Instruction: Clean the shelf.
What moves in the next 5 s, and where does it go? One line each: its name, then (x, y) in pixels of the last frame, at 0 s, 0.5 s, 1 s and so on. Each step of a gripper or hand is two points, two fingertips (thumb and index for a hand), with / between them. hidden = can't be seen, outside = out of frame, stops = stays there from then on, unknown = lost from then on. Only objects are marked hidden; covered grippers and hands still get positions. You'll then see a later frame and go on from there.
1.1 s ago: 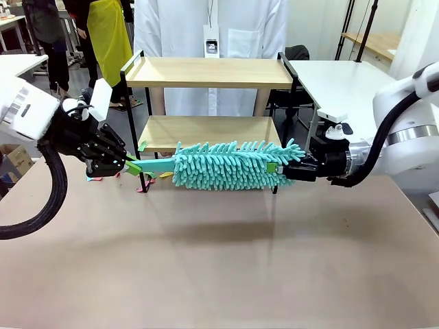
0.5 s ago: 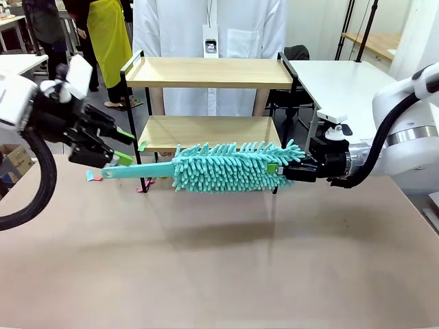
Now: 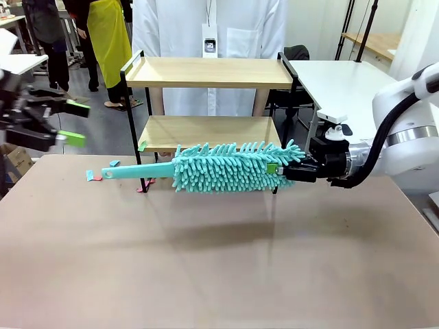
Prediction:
turquoise microfiber duster: (211, 168) (213, 160) (251, 71) (335, 19) (407, 22) (409, 48) (390, 108) (388, 110) stops
hand on the right: (246, 149)/(245, 158) (246, 149)/(245, 158) (246, 149)/(245, 158) (246, 149)/(245, 158) (246, 149)/(245, 158) (246, 149)/(246, 158) (246, 149)/(246, 158) (246, 149)/(246, 158) (315, 111)/(305, 129) (356, 86)/(341, 107) (356, 83)/(340, 100)
robot's left gripper: (82, 141)/(87, 113) (40, 142)/(49, 114) (46, 143)/(56, 115) stops
robot's right gripper: (260, 166)/(263, 169) (261, 165)/(263, 168) (301, 86)/(303, 89) (388, 17)/(387, 19) outside outside (413, 113)/(408, 113) (409, 117)/(404, 116) (410, 116)/(405, 116) (410, 116)/(405, 116) (420, 117)/(400, 116)

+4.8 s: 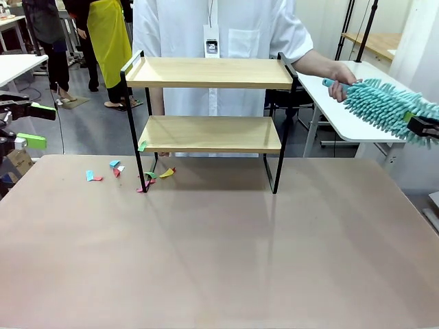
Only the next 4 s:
turquoise microfiber duster: (387, 110) (385, 108) (386, 109) (388, 110) (391, 112) (392, 114) (354, 116) hidden (189, 98)
hand on the left: (168, 149)/(167, 158) (168, 149)/(167, 157) (171, 146)/(170, 155) (175, 144)/(174, 153) (178, 142)/(178, 151) (177, 143)/(176, 152) (172, 147)/(171, 156) (169, 149)/(168, 158) (169, 149)/(167, 158)
hand on the right: (357, 84)/(341, 100) (355, 82)/(339, 99) (356, 83)/(341, 100) (358, 84)/(343, 101) (361, 86)/(345, 102) (362, 88)/(346, 104) (321, 112)/(311, 121) outside outside
robot's right gripper: (410, 116)/(405, 116) (417, 115)/(403, 114) outside/(434, 82) outside outside outside stops

